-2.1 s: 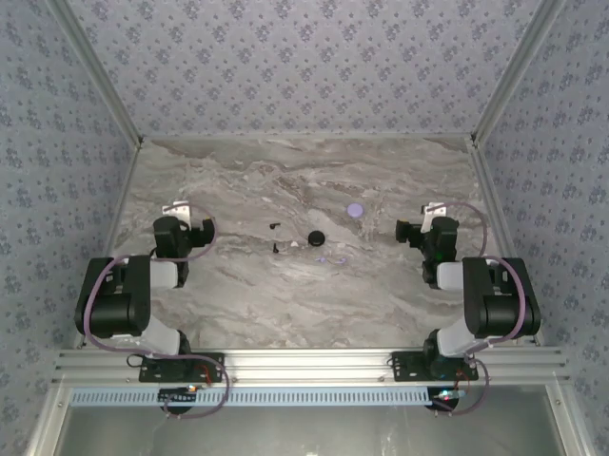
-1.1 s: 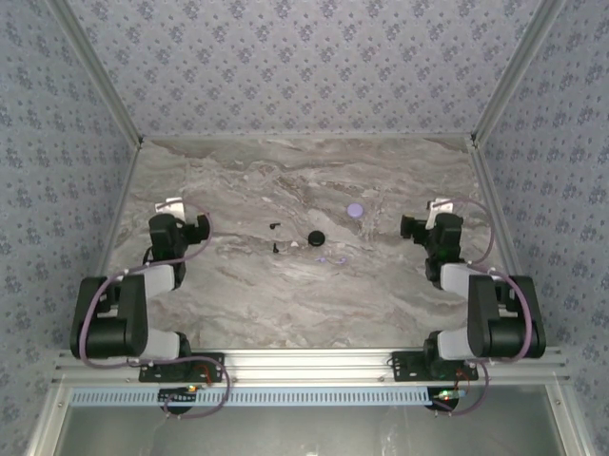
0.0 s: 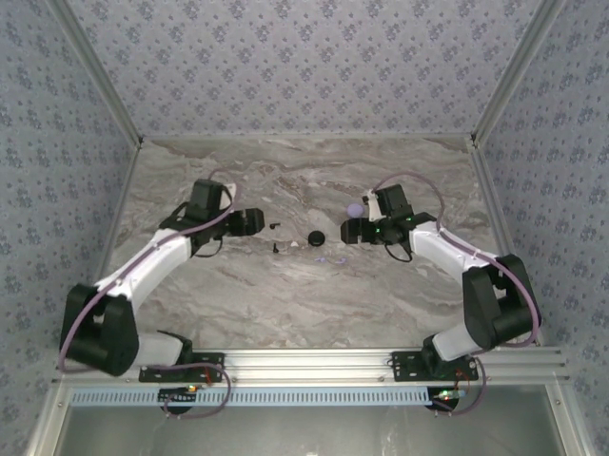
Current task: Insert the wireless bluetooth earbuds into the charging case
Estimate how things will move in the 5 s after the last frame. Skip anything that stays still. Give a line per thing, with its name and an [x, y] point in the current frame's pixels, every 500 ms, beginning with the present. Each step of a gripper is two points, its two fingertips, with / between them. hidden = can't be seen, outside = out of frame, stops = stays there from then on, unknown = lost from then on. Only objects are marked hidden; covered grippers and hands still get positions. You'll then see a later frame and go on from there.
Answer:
robot's left gripper: [237, 222]/[260, 220] [283, 225]/[294, 226] [301, 226]/[304, 226] [305, 235]/[305, 235] [303, 239]/[303, 239] [301, 245]/[301, 245] [303, 228]/[303, 228] [303, 235]/[303, 235] [292, 239]/[296, 239] [292, 233]/[302, 230] [296, 236]/[307, 232]
robot's right gripper: [345, 233]/[371, 233] [335, 241]/[340, 242] [328, 246]/[328, 246] [325, 245]/[325, 245] [325, 239]/[325, 239] [326, 237]/[326, 237] [326, 240]/[326, 240] [325, 239]/[325, 239] [327, 238]/[330, 238] [317, 232]/[325, 235] [318, 235]/[324, 238]

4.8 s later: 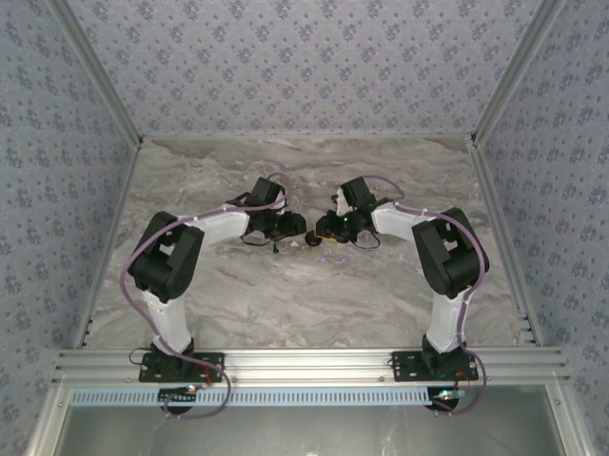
black round charging case: [313, 237] [312, 237] [312, 237] [312, 237] [313, 238] [306, 223] [305, 218] [305, 218] [308, 222] [309, 221] [307, 212]
robot's left gripper: [294, 234]/[305, 231] [298, 238]/[309, 234] [303, 237]/[313, 232] [307, 237]/[314, 233] [309, 238]/[313, 235] [302, 222]/[305, 221] [301, 211]/[304, 211] [301, 214]/[304, 215] [306, 219]/[308, 220] [304, 219]/[310, 221] [301, 217]/[308, 218]
robot's right gripper: [317, 233]/[324, 236] [318, 236]/[323, 237] [319, 235]/[323, 236] [319, 235]/[322, 236] [321, 236]/[327, 239] [330, 218]/[339, 222] [324, 214]/[331, 215] [312, 222]/[318, 221] [312, 221]/[315, 220] [313, 220]/[314, 220] [314, 210]/[315, 209]

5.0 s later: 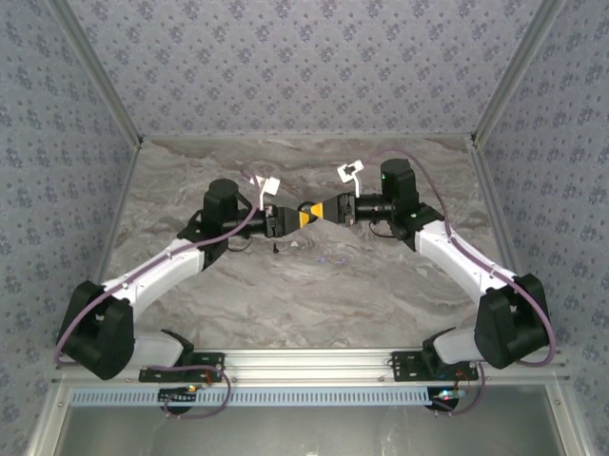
black round charging case: [307, 212] [306, 212] [306, 212] [304, 213] [301, 214] [303, 223] [305, 229] [309, 231] [307, 229] [303, 227] [300, 227]
robot's left gripper: [300, 217]/[308, 218] [303, 214]/[308, 215] [306, 215]/[309, 215] [307, 216]/[309, 216] [300, 217]/[303, 219] [301, 223]/[303, 227] [305, 229]/[307, 233] [307, 234]/[309, 239] [306, 233]/[308, 237] [300, 231]/[303, 235] [298, 230]/[301, 234]
robot's right gripper: [314, 210]/[315, 209] [312, 209]/[314, 209] [312, 209]/[313, 209] [312, 212]/[317, 210] [326, 215]/[335, 211] [318, 230]/[328, 223] [313, 232]/[324, 224] [315, 225]/[327, 217] [323, 217]/[339, 210] [348, 238]/[364, 237] [345, 265]/[351, 265]

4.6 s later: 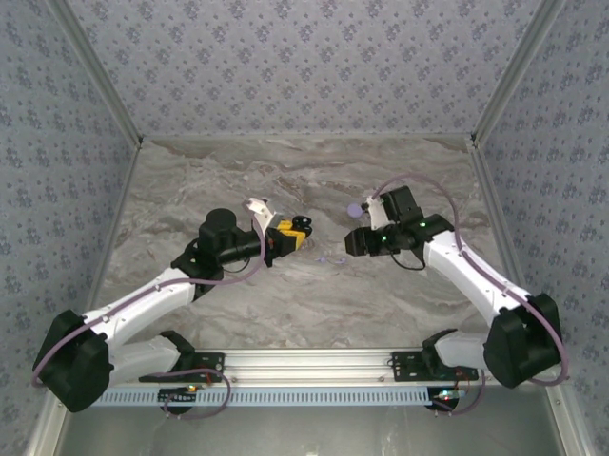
black round charging case: [302, 227] [300, 227] [299, 227] [295, 227] [289, 228] [283, 228] stops
black earbud: hidden hidden hidden hidden hidden hidden hidden hidden [282, 248] [298, 246] [317, 245]
robot's left gripper: [299, 230]/[302, 234] [297, 230]/[301, 233] [295, 231]/[299, 235] [295, 231]/[298, 234] [289, 230]/[293, 233] [281, 230]/[285, 234] stops
robot's right gripper: [347, 246]/[363, 245] [345, 265]/[349, 266] [346, 269]/[348, 269] [345, 262]/[347, 262] [340, 254]/[343, 254] [299, 237]/[307, 236] [273, 241]/[286, 240] [271, 246]/[283, 244] [278, 245]/[283, 244] [301, 244]/[304, 243] [314, 243]/[323, 241]

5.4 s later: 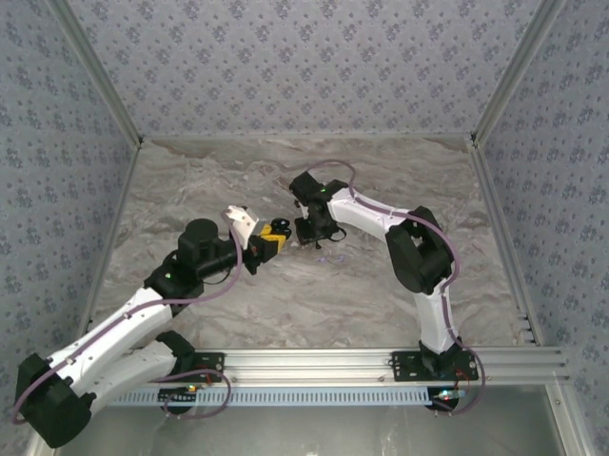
black earbud: [317, 245] [319, 245] [328, 244] [338, 243] [339, 243] [340, 242] [340, 242] [339, 243] [338, 244] [335, 244] [332, 244]
robot's right gripper: [306, 240]/[316, 237] [306, 247]/[310, 246] [314, 248]/[318, 247] [323, 247]/[327, 246] [330, 246]/[336, 244] [335, 230]/[336, 230] [340, 236]/[341, 236] [334, 240]/[336, 239] [330, 238]/[334, 237] [335, 243]/[350, 241] [330, 246]/[347, 246]

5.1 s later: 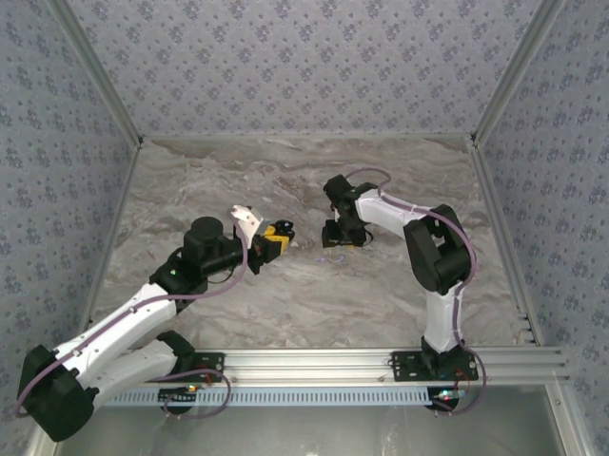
robot's right gripper: [330, 246]/[347, 246] [327, 241]/[342, 241] [330, 242]/[340, 241] [324, 239]/[330, 238] stops

